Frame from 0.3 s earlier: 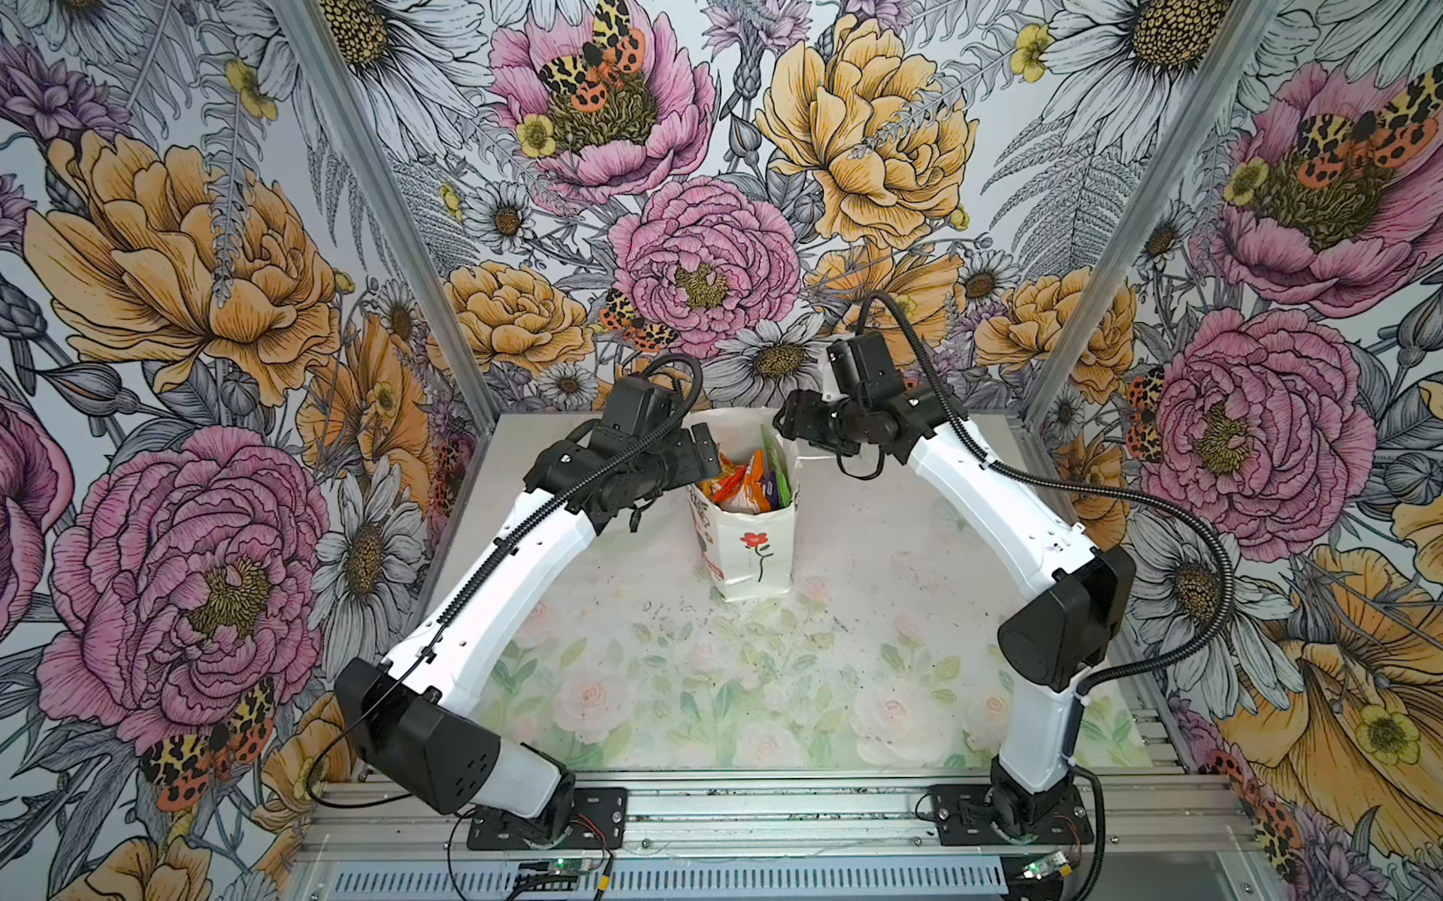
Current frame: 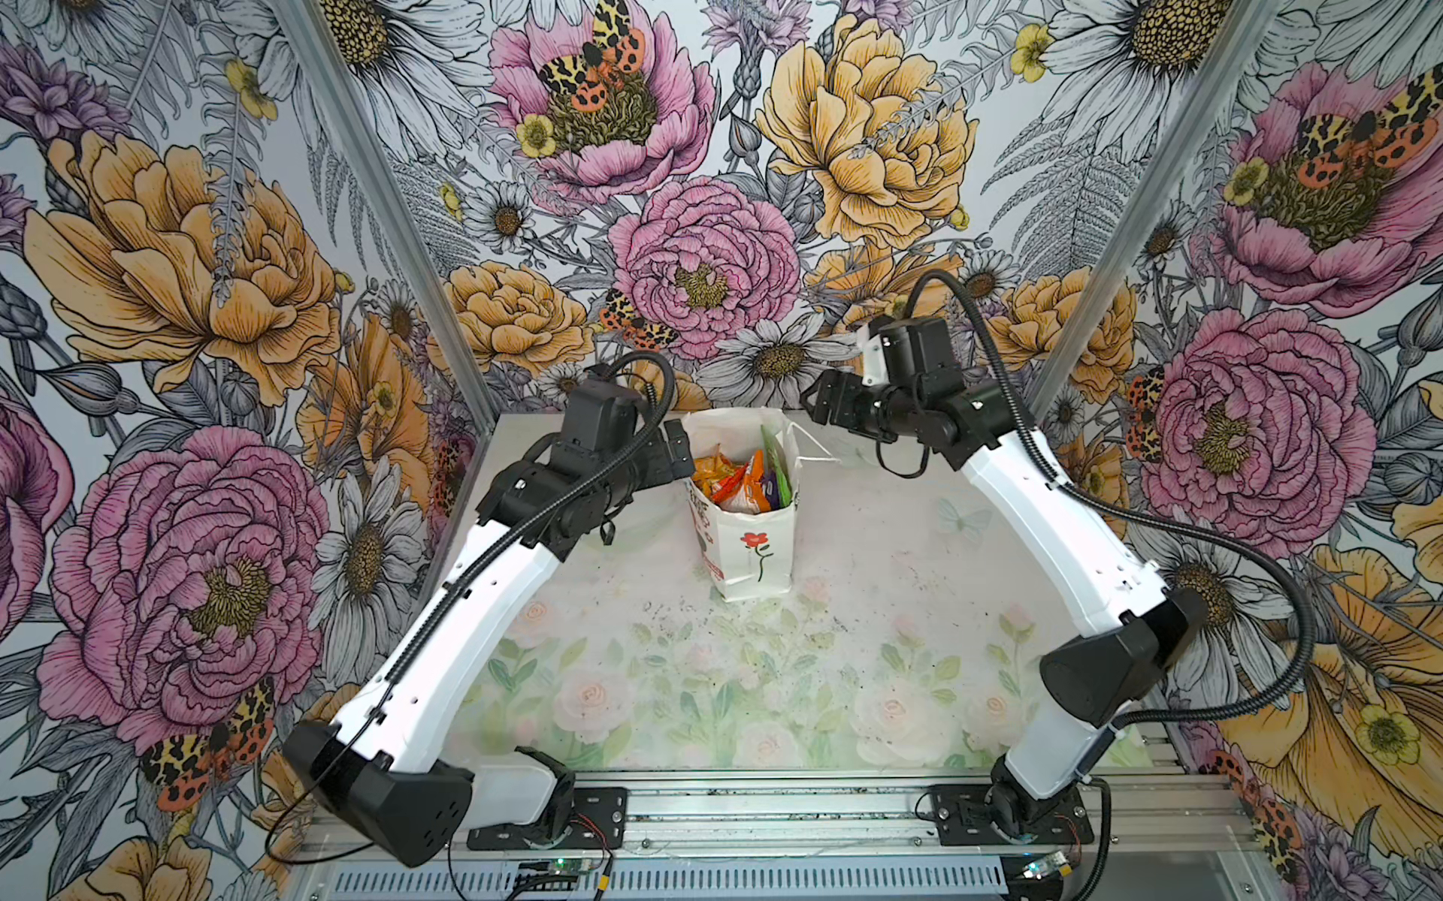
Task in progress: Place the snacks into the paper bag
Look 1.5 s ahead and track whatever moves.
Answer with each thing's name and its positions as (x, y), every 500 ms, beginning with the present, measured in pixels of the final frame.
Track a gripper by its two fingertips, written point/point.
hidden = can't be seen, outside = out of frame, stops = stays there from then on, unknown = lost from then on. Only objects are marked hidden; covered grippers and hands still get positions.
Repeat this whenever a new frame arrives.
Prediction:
robot's left gripper: (621, 457)/(685, 441) (513, 535)/(573, 504) (533, 551)/(592, 536) (536, 542)/(594, 534)
robot's right gripper: (805, 397)/(848, 411) (972, 473)/(1023, 494) (958, 536)/(1011, 546) (941, 530)/(992, 534)

